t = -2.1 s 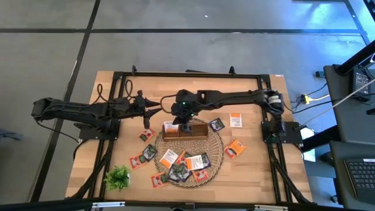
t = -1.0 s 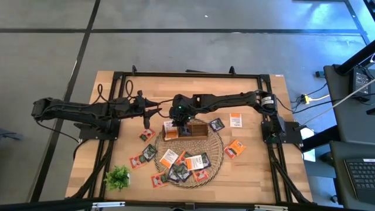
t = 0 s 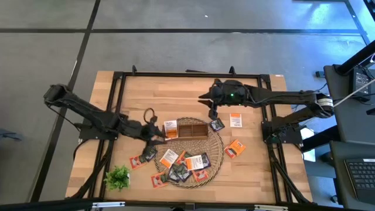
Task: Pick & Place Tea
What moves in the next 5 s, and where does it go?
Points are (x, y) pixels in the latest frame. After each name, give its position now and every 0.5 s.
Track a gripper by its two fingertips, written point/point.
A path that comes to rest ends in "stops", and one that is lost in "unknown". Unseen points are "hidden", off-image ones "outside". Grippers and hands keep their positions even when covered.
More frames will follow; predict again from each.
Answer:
dark purple tea packet: (217, 125) (217, 125) (217, 125) (217, 125) (217, 125) (217, 125) (217, 125) (217, 125) (217, 125) (214, 113) (205, 107)
robot's left gripper: (168, 139)/(168, 144) (173, 148)/(172, 152) (171, 134)/(172, 138) (170, 123)/(172, 127) (170, 121)/(172, 125) (183, 109)/(183, 113) (189, 108)/(190, 112) (189, 108)/(190, 112) (189, 108)/(190, 112) (189, 106)/(189, 110) (194, 108)/(194, 111)
robot's right gripper: (198, 101)/(199, 98) (199, 102)/(199, 98) (199, 102)/(200, 99) (199, 102)/(200, 99) (208, 107)/(209, 104) (218, 111)/(219, 108) (219, 121)/(220, 118) (217, 123)/(217, 120) (217, 127)/(217, 121) (213, 114)/(215, 109) (201, 106)/(203, 101)

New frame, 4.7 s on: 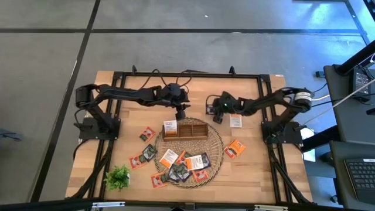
dark purple tea packet: (212, 110) (200, 105) (200, 104) (200, 104) (200, 104) (200, 104) (200, 104) (200, 102) (196, 108) (191, 116) (186, 122)
robot's left gripper: (190, 102)/(191, 106) (194, 106)/(195, 109) (194, 102)/(195, 105) (194, 103)/(195, 106) (193, 104)/(195, 107) (193, 104)/(194, 108) (193, 104)/(194, 108) (191, 100)/(192, 103) (176, 90)/(177, 94) (164, 92)/(166, 95) (164, 93)/(165, 96)
robot's right gripper: (211, 109)/(212, 105) (198, 104)/(199, 99) (203, 101)/(205, 97) (204, 102)/(208, 100) (204, 105)/(207, 103) (202, 105)/(206, 103) (203, 106)/(205, 106) (204, 104)/(204, 104) (204, 103)/(204, 103) (195, 118)/(195, 117) (191, 123)/(190, 123)

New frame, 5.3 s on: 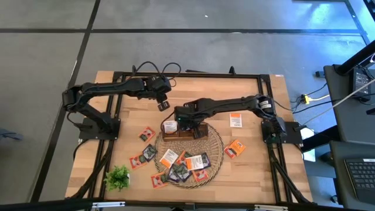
white and orange tea packet: (236, 120) (236, 120) (236, 120) (236, 120) (236, 120) (236, 120) (236, 120) (232, 118) (225, 114) (218, 110) (212, 108)
robot's left gripper: (164, 92)/(166, 96) (165, 92)/(166, 95) (165, 92)/(167, 95) (175, 99)/(176, 103) (184, 95)/(185, 99) stops
robot's right gripper: (191, 125)/(191, 125) (190, 125)/(190, 124) (191, 120)/(190, 117) (205, 111)/(206, 108) (228, 120)/(230, 118) (230, 117)/(232, 116) (228, 117)/(232, 112) (232, 122)/(235, 115) (232, 119)/(233, 114) (217, 116)/(215, 111) (212, 114)/(210, 109)

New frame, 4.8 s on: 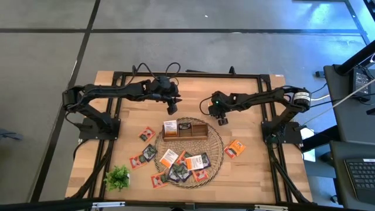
white and orange tea packet: (214, 108) (210, 109) (205, 109) (203, 109) (203, 109) (202, 109) (202, 109) (201, 109) (200, 109) (198, 109) (197, 109)
robot's left gripper: (181, 97)/(182, 100) (185, 101)/(186, 105) (187, 100)/(188, 104) (188, 99)/(189, 103) (191, 103)/(192, 106) (191, 104)/(192, 106) (191, 104)/(191, 106) (191, 106)/(191, 107) (194, 108)/(195, 110) (195, 105)/(195, 105) (195, 106)/(195, 106)
robot's right gripper: (213, 114)/(212, 109) (211, 115)/(208, 110) (208, 115)/(204, 113) (204, 110)/(200, 107) (200, 117)/(202, 112) (203, 110)/(206, 107) (205, 113)/(208, 109) (206, 113)/(205, 108) (203, 113)/(201, 108) (201, 111)/(200, 105) (200, 106)/(202, 101)

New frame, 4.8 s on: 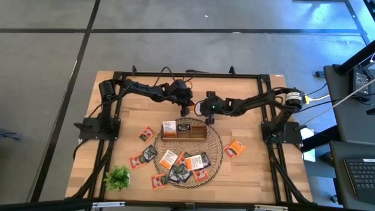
robot's right gripper: (200, 109)/(200, 104) (205, 107)/(209, 104) (204, 110)/(208, 109) (202, 109)/(205, 108) (201, 109)/(205, 109) (200, 109)/(203, 108) (200, 110)/(203, 108) (201, 110)/(203, 109) (202, 110)/(202, 109) (205, 102)/(205, 102) (203, 109)/(203, 109)

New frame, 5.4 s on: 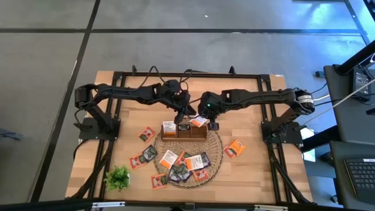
white and orange tea packet: (199, 120) (197, 118) (195, 115) (194, 114) (187, 114) (177, 117) (172, 126) (170, 126) stops
robot's left gripper: (196, 113)/(196, 115) (196, 111)/(196, 116) (196, 111)/(196, 113) (196, 111)/(196, 111) (189, 110)/(189, 110) (175, 114)/(175, 114) (169, 120)/(169, 120) (168, 121)/(168, 121) (168, 120)/(168, 120) (167, 119)/(168, 120) (167, 114)/(168, 117)
robot's right gripper: (202, 116)/(202, 116) (199, 114)/(199, 113) (198, 113)/(198, 113) (197, 113)/(197, 112) (206, 106)/(206, 102) stops

